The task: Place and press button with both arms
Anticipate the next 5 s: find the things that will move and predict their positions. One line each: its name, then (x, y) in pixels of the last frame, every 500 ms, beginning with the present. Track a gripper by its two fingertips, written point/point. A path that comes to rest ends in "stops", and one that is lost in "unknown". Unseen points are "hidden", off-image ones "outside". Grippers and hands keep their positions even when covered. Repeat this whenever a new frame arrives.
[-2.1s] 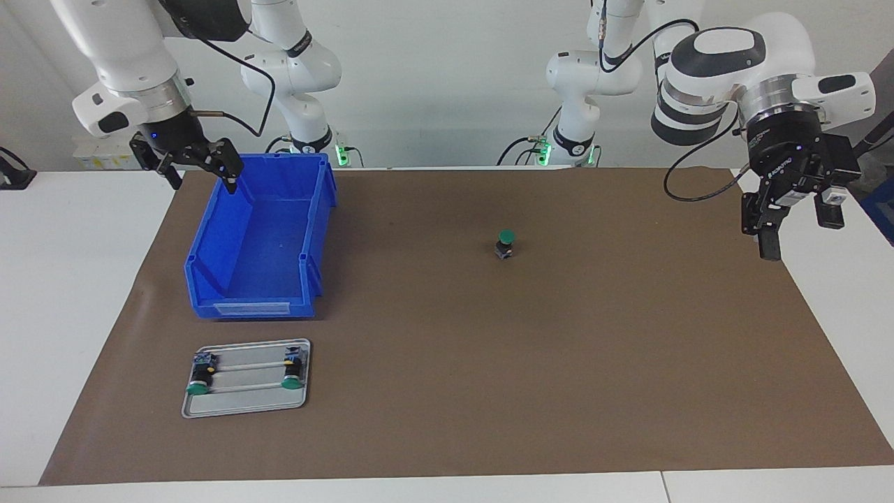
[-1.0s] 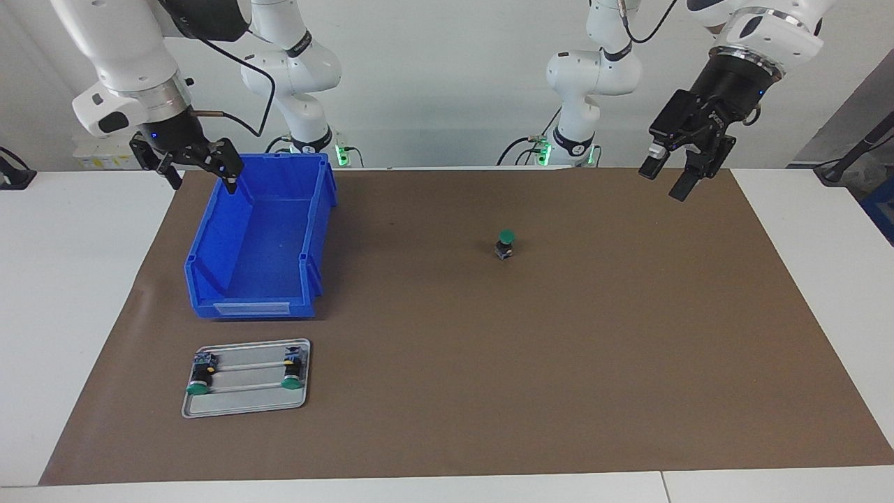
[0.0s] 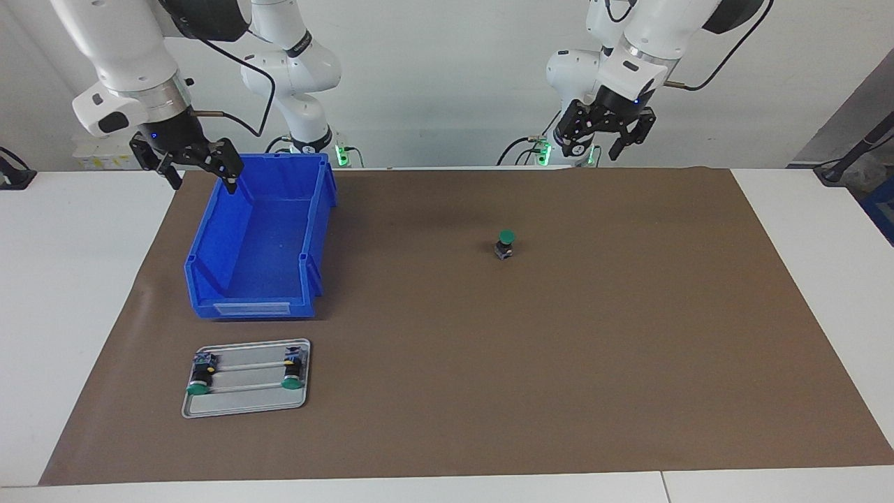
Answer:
robot's left gripper: (567, 153)/(611, 156) (542, 180)/(579, 183) (533, 222)/(537, 222) (516, 237)/(517, 237) (515, 236)/(515, 236) (514, 239)/(515, 239) stops

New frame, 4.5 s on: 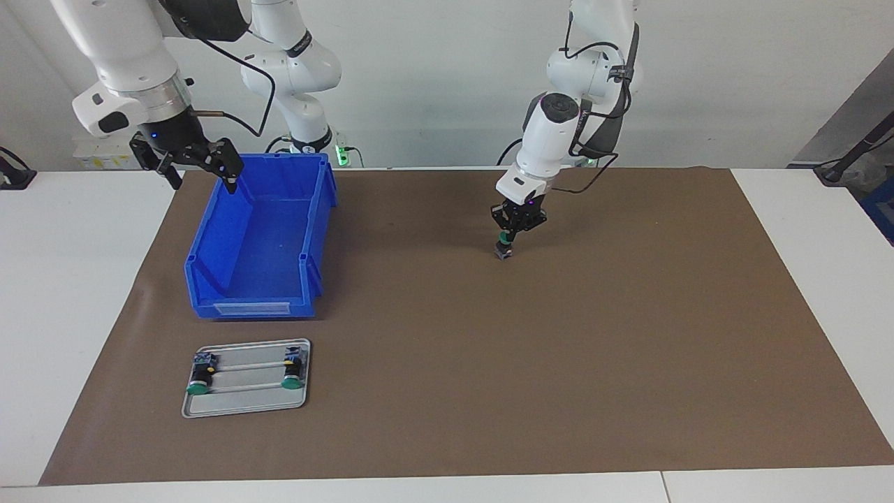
robot's left gripper: (508, 239)/(508, 239) (508, 240)/(508, 240) (508, 241)/(508, 241) (507, 240)/(508, 240) (523, 235)/(526, 235) (614, 236)/(618, 236) (678, 213)/(686, 212) (693, 190)/(705, 189) (678, 192)/(691, 193) (670, 197)/(696, 199) (654, 201)/(690, 204)
robot's right gripper: (180, 185)/(231, 190) (180, 185)/(231, 190) (180, 185)/(231, 190) (180, 185)/(231, 190) (180, 185)/(231, 190) (180, 185)/(231, 190) (180, 185)/(231, 190) (182, 185)/(234, 190) (226, 192)/(277, 191) (379, 227)/(422, 232) (481, 236)/(516, 246)

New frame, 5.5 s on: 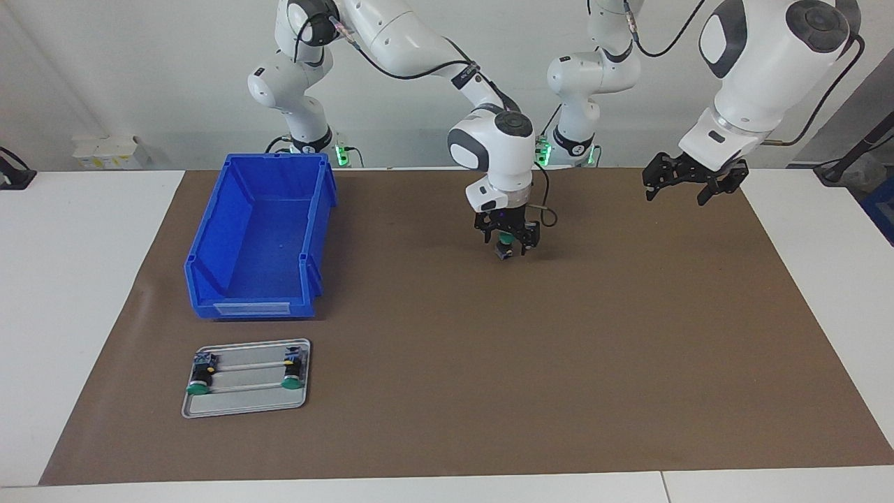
green-capped push button: (504, 245) (504, 245) (496, 251) (421, 256) (344, 262) (267, 267) (271, 263) stops
robot's left gripper: (652, 196)/(700, 200) (653, 196)/(701, 199) (652, 196)/(700, 199) (652, 196)/(700, 199) (667, 194)/(717, 195) stops
robot's right gripper: (489, 243)/(522, 254) (493, 242)/(518, 250) (488, 251)/(506, 255) (393, 253)/(414, 255) (252, 263)/(275, 260) (255, 271)/(274, 267) (263, 265)/(281, 262) (240, 266)/(280, 259) (223, 236)/(267, 233) (237, 201)/(284, 203) (173, 159)/(225, 162)

